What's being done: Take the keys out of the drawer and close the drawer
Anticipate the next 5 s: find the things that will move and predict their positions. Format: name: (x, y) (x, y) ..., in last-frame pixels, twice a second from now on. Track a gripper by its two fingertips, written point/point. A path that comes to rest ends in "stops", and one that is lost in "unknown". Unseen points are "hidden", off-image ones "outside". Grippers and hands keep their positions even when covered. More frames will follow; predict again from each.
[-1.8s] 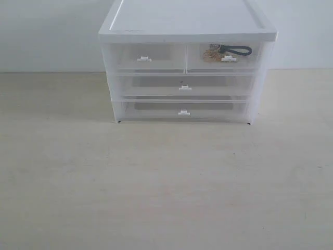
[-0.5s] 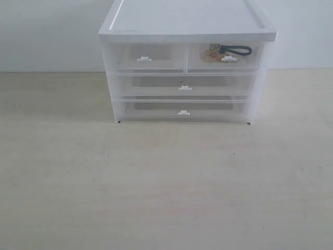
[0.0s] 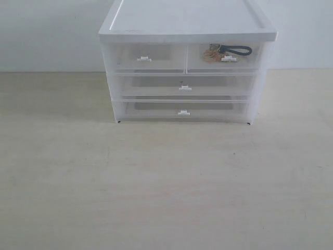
robot's left gripper: outside (38, 25)/(40, 25) (79, 30)/(80, 31) (110, 44)/(111, 45) (120, 52)/(121, 53) (123, 51)/(124, 52) stops
robot's right gripper: outside outside (324, 31)/(324, 31) (237, 58)/(237, 58) (231, 66)/(231, 66) (232, 60)/(233, 70) (234, 51)/(235, 67) (223, 47)/(224, 63) (223, 48)/(224, 64) (228, 47)/(229, 63) (229, 54)/(230, 61)

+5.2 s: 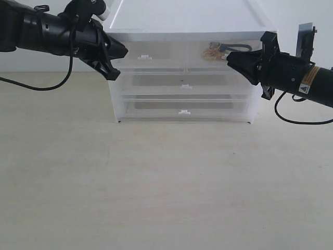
gold keychain with black strap: (225, 52) (225, 52) (227, 58) (230, 67) (233, 76) (233, 81) (233, 85) stops
small clear plastic drawer: (223, 56) (223, 56) (226, 59) (229, 66) (233, 72) (235, 77) (237, 82) stops
robot's right gripper: (230, 58)/(230, 59) (230, 60)/(230, 60) (232, 67)/(232, 67) (235, 77)/(235, 78) (237, 87)/(237, 87) (237, 96)/(237, 97) (234, 86)/(241, 106) (218, 111)/(226, 127) (188, 107)/(195, 111) outside/(226, 2) outside

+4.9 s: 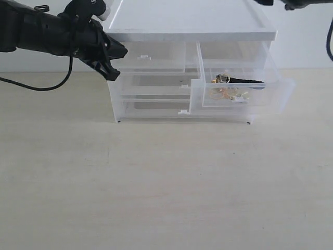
robot's right gripper: outside outside outside outside (274, 4)/outside (237, 50)/(260, 40) (219, 57)/(240, 48) (215, 70)/(235, 61) (212, 83)/(231, 75) (220, 82)/(224, 80) (222, 72)/(224, 71)

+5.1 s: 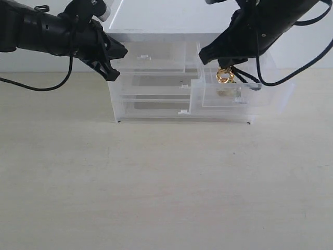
gold keychain with black strap: (234, 79) (257, 26) (245, 53) (230, 139) (220, 162) (204, 201) stops
small clear plastic drawer: (238, 84) (238, 84) (238, 84) (238, 84) (238, 84) (238, 84) (238, 84) (238, 84) (239, 84) (240, 82) (237, 74)
robot's right gripper: (223, 65)/(225, 65) outside (226, 29)/(228, 28) (220, 120)/(222, 120) (205, 141)/(213, 139) (227, 113)/(253, 106) (223, 118)/(242, 115) (234, 117)/(252, 113) (216, 115)/(246, 110) (222, 97)/(255, 93) (221, 87)/(255, 83)

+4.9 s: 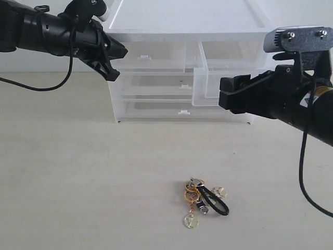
small clear plastic drawer: (239, 76) (232, 67) (227, 60) (227, 58) (226, 57) (226, 58) (226, 58) (226, 58) (224, 56) stops
robot's right gripper: (223, 85)/(257, 82) (210, 75)/(243, 72) (203, 62)/(235, 58) (208, 55)/(240, 52) (206, 51)/(238, 49) (218, 33)/(231, 33) (243, 60)/(243, 60) (256, 69)/(256, 69) (243, 61)/(244, 61) (240, 58)/(240, 58) (265, 60)/(265, 60)

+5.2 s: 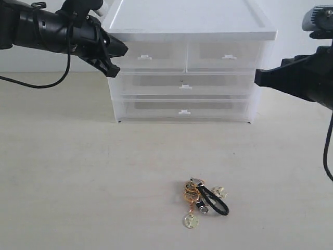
robot's left gripper: (123, 48)/(124, 49) (112, 32)/(113, 33) (51, 81)/(52, 82) (31, 109)/(32, 111) outside outside outside outside outside outside outside
robot's right gripper: (284, 66)/(284, 66) outside outside stops

